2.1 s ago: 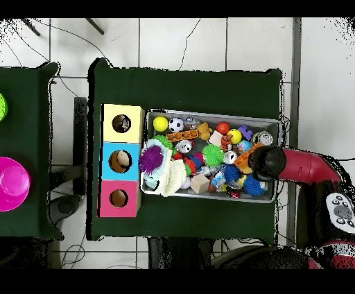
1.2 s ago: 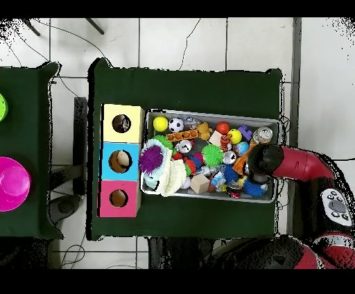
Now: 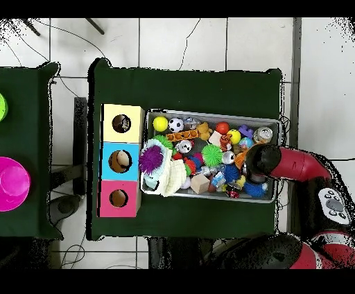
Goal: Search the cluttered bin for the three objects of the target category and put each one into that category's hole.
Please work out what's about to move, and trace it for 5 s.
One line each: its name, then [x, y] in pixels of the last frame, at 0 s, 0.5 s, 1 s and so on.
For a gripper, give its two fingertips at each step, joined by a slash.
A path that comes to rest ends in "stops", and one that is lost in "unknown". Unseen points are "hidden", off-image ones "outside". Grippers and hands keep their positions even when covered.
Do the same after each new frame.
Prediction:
gripper: [248, 172]/[258, 174] [249, 167]/[259, 169] [250, 168]/[260, 169] [246, 169]/[256, 170] [247, 167]/[258, 168] [255, 167]/[265, 168] [261, 162]/[272, 163] [261, 162]/[271, 163] [258, 163]/[269, 164] [257, 164]/[267, 165] [253, 168]/[263, 169]

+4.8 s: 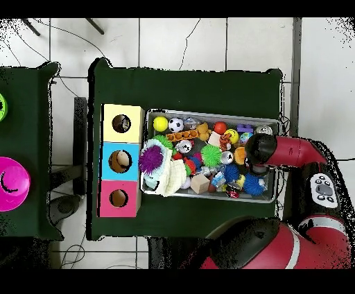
clear bottle with colorful contents: [253, 169] [253, 169] [253, 169] [249, 168] [235, 159] [213, 146] [179, 131] [156, 123] [133, 126] [119, 131] [121, 125]
gripper: [253, 168]/[263, 169] [260, 169]/[260, 169] [259, 170]/[259, 170] [252, 167]/[252, 167] [241, 157]/[241, 157] [212, 141]/[212, 141] [182, 115]/[182, 115] [158, 112]/[158, 112] [133, 126]/[133, 126] [125, 126]/[125, 126] [131, 118]/[131, 118]

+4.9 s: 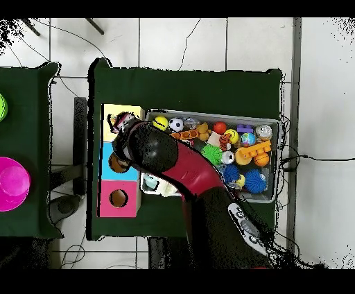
clear bottle with colorful contents: [120, 125] [126, 123] [128, 119] [126, 114] [121, 114] [113, 117] [111, 117] [112, 119] hidden hidden hidden
gripper: [127, 121]/[127, 121] [135, 118]/[135, 118] [135, 114]/[135, 114] [131, 109]/[131, 109] [127, 110]/[127, 110] [115, 116]/[115, 116] [115, 116]/[115, 116] [117, 116]/[117, 116] [129, 127]/[129, 127] stops

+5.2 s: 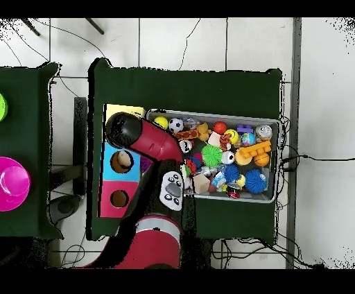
pink plastic bowl: [6, 184] [6, 184] [5, 184] [5, 182] [5, 179] [3, 177] [3, 176] [4, 173] stops
gripper: [129, 127]/[129, 127] [130, 125]/[130, 125] [125, 120]/[132, 125] [126, 121]/[131, 125] [128, 122]/[128, 122] [128, 124]/[128, 124] [132, 125]/[132, 125] [123, 119]/[132, 126] stops

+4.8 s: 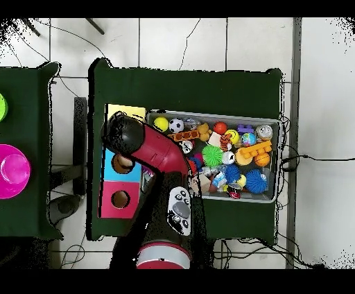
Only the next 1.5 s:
gripper: [124, 120]/[133, 127] [133, 125]/[141, 133] [149, 131]/[156, 140] [162, 139]/[171, 146]

